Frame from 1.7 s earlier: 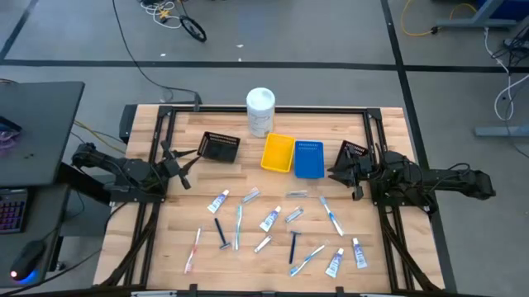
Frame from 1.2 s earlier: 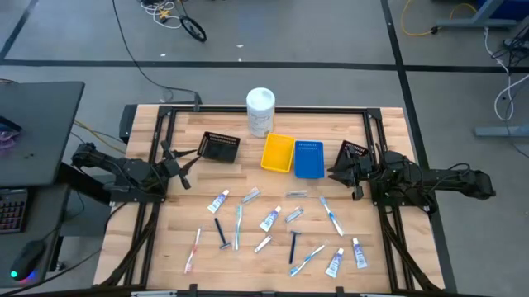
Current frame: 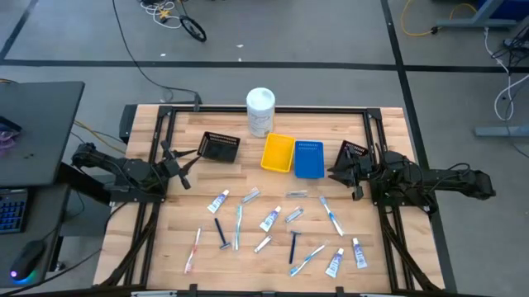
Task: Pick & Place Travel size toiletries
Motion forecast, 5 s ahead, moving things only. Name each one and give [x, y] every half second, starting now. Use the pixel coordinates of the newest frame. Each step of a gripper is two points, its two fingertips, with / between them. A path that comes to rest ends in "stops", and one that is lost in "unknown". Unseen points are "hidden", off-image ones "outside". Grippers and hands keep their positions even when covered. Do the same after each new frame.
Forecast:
robot's left gripper: [198, 150]/[201, 156] [198, 150]/[201, 156] [198, 150]/[201, 156] [198, 151]/[201, 156] [205, 170]/[206, 177] [204, 186]/[203, 193] [200, 167]/[200, 173] [208, 166]/[208, 170] [222, 164]/[225, 172] [227, 179]/[229, 186] [226, 190]/[228, 196]
robot's right gripper: [328, 176]/[327, 170] [328, 176]/[327, 170] [328, 176]/[327, 170] [328, 176]/[327, 170] [328, 176]/[327, 170] [327, 162]/[328, 157] [330, 146]/[333, 142] [324, 150]/[325, 145] [309, 161]/[309, 156] [300, 163]/[301, 158] [300, 163]/[301, 158]

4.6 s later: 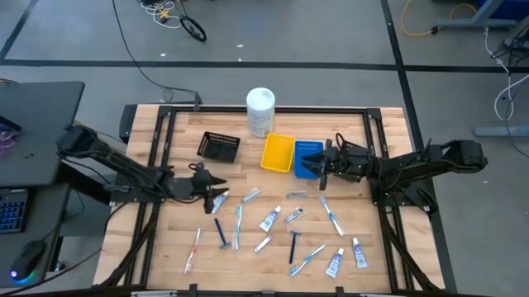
robot's left gripper: [227, 183]/[229, 189] [225, 189]/[228, 195] [220, 190]/[224, 197] [218, 191]/[220, 195] [225, 179]/[228, 182] [238, 154]/[240, 158] [227, 139]/[228, 143] [225, 136]/[226, 141] [227, 143]/[228, 148] stops

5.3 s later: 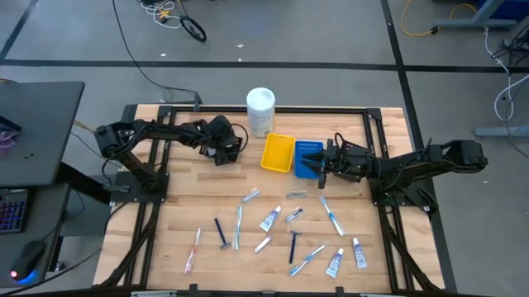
robot's left gripper: [229, 142]/[230, 149] [237, 142]/[238, 150] [251, 158]/[253, 165] [253, 180]/[255, 189] [246, 185]/[249, 192] [248, 186]/[251, 194] [248, 187]/[251, 195] [249, 192]/[252, 199] [249, 192]/[251, 199] [250, 193]/[252, 197] [255, 192]/[256, 195]

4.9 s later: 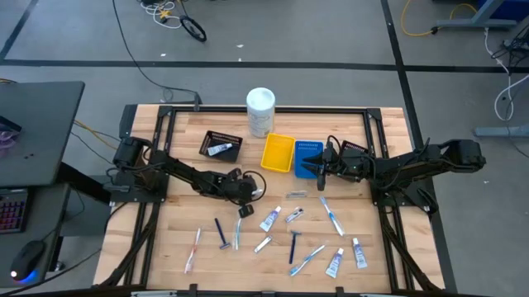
silver nail clipper: [254, 193] [270, 182] [279, 163] [279, 153] [277, 150] [272, 152] [269, 152] [269, 152] hidden hidden hidden
yellow basket: [278, 153] [278, 153] [278, 153] [278, 153] [277, 153] [272, 151] stops
robot's left gripper: [253, 192]/[254, 196] [270, 182]/[271, 186] [279, 160]/[279, 164] [280, 151]/[280, 154] [278, 151]/[278, 155] [270, 150]/[271, 154] [271, 150]/[271, 154] [271, 150]/[271, 154] [271, 150]/[271, 154] [271, 146]/[271, 156] [275, 150]/[276, 161]

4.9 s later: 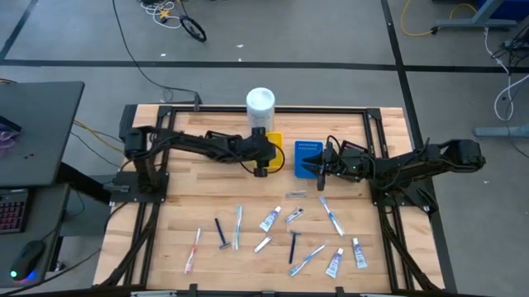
blue and white toothbrush: [331, 216] [331, 216] [331, 216] [331, 216] [331, 215] [331, 215] [330, 210] [324, 186] [317, 162] [315, 156] [314, 159]
robot's left gripper: [274, 147]/[274, 158] [273, 164]/[273, 174] [263, 169]/[264, 179] stops
robot's right gripper: [301, 165]/[302, 160] [301, 165]/[302, 160] [299, 170]/[299, 166] [309, 197]/[311, 192] [323, 207]/[325, 202] [326, 211]/[329, 207] [327, 209]/[330, 204] [324, 209]/[324, 208] [310, 156]/[311, 155] stops

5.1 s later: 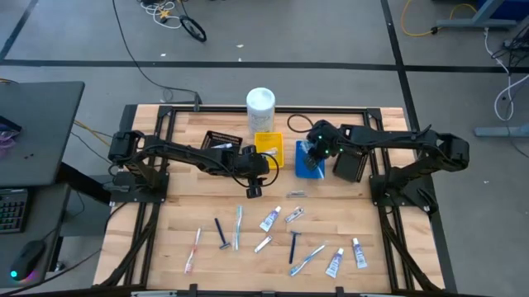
robot's left gripper: [265, 169]/[266, 178] [265, 169]/[266, 178] [266, 169]/[267, 178] [266, 168]/[268, 178] [266, 168]/[268, 178] [266, 168]/[268, 178] [266, 168]/[268, 178] [279, 157]/[280, 167] stops
robot's right gripper: [307, 156]/[308, 155] [309, 156]/[311, 154] [309, 159]/[310, 157] [308, 160]/[312, 154] [311, 181]/[313, 175] [346, 219]/[350, 214] [351, 235]/[358, 232] [347, 247]/[355, 245] [324, 232]/[328, 226] [304, 223]/[306, 215] [295, 236]/[293, 228]

